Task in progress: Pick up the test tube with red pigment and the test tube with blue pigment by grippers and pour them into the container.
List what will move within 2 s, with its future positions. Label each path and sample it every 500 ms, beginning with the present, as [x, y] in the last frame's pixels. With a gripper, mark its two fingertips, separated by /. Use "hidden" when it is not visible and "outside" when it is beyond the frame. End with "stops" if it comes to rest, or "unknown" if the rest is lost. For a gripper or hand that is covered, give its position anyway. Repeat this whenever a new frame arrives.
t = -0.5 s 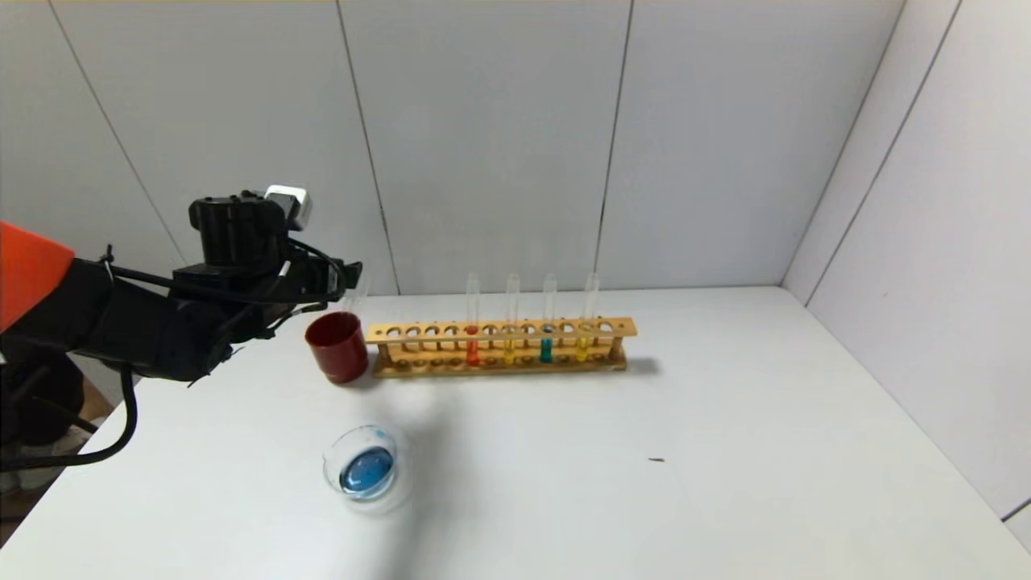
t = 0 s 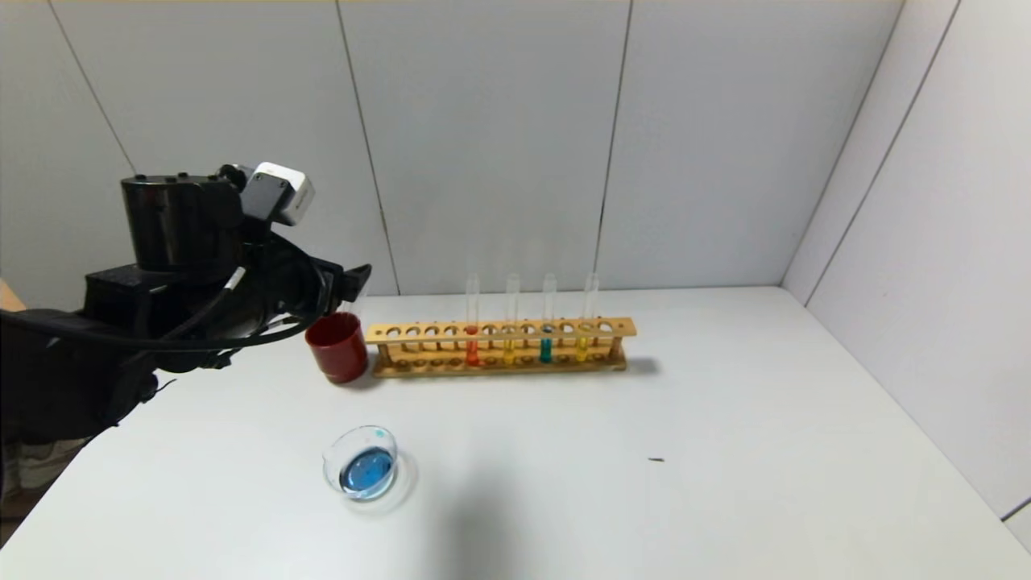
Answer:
robot's left gripper: [277, 238]/[359, 260] [158, 243]/[269, 272] outside/[29, 407] outside outside

